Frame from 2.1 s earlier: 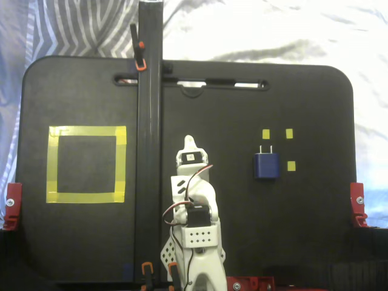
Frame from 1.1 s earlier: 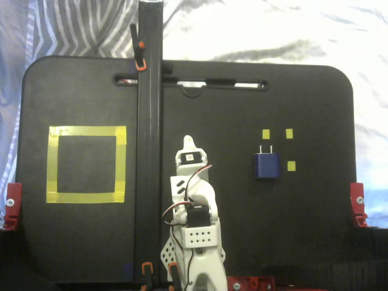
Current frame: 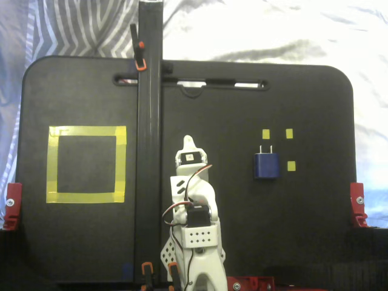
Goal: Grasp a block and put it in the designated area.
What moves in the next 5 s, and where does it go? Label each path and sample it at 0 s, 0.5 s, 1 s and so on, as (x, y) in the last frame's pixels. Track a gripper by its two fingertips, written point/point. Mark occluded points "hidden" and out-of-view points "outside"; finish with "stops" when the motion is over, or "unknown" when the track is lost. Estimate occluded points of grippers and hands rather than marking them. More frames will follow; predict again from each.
white robot gripper: (188, 136)/(189, 139) (189, 136)/(190, 138) (192, 133)/(193, 136) (207, 115)/(209, 116) (224, 114)/(228, 115) (244, 131)/(247, 132) (263, 148)/(267, 149) (263, 156)/(275, 157) (259, 162)/(281, 164) (252, 164)/(282, 165) (244, 164)/(282, 166)

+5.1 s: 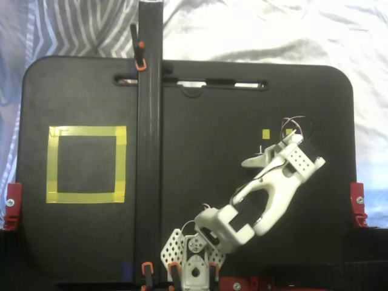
white robot gripper: (242, 164)/(283, 166) (249, 164)/(282, 166) (256, 164)/(281, 165) (255, 163)/(280, 164) (249, 156)/(275, 156) (231, 139)/(258, 140) (199, 122)/(227, 123) (160, 126)/(188, 125) (120, 142)/(147, 140) (92, 156)/(118, 154) (83, 161)/(109, 159)

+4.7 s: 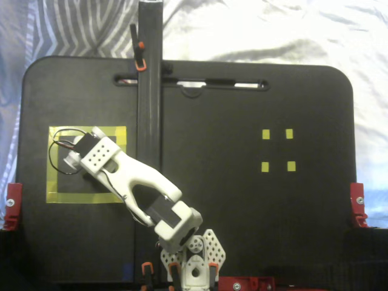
white robot gripper: (84, 161)/(110, 158) (82, 161)/(107, 159) (80, 160)/(106, 159) (79, 159)/(105, 158) (70, 160)/(106, 158) (66, 157)/(107, 154) (71, 149)/(97, 136) (91, 132)/(103, 115) (130, 102)/(138, 93) (164, 80)/(169, 79) (177, 94)/(180, 95)

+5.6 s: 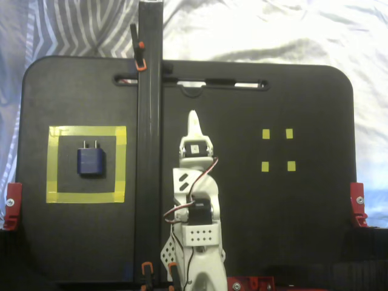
white robot gripper: (193, 111)/(193, 113) (192, 122)/(192, 124) (190, 134)/(190, 136) stops

